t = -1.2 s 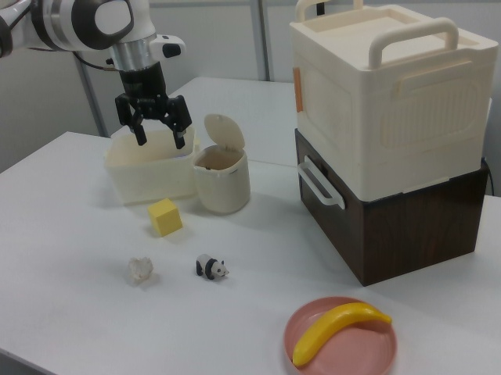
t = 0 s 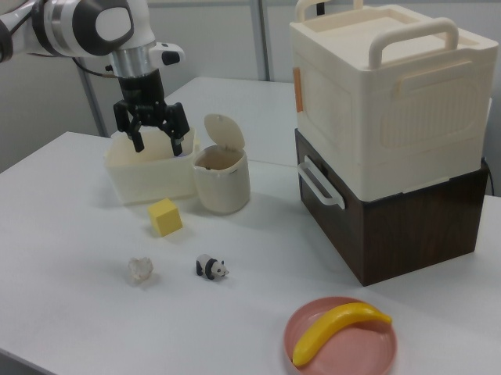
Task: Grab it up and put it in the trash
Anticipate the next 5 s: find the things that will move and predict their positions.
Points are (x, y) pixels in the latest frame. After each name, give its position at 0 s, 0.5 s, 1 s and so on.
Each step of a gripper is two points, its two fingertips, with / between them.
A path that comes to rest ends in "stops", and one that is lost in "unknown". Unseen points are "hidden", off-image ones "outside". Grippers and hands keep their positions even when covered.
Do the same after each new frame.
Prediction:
crumpled white paper ball: (140, 269) (140, 269) (140, 269) (139, 269) (134, 272) (148, 233) (161, 194) (173, 161) hidden hidden hidden
gripper: (177, 153)/(142, 150) (155, 183)/(120, 180) (148, 228)/(113, 225) (153, 256)/(121, 253) (144, 268)/(132, 268) (140, 263)/(139, 263) (154, 208)/(153, 208) (184, 148)/(183, 148) (203, 119)/(202, 119) (220, 121)/(203, 121) (214, 142)/(190, 142)

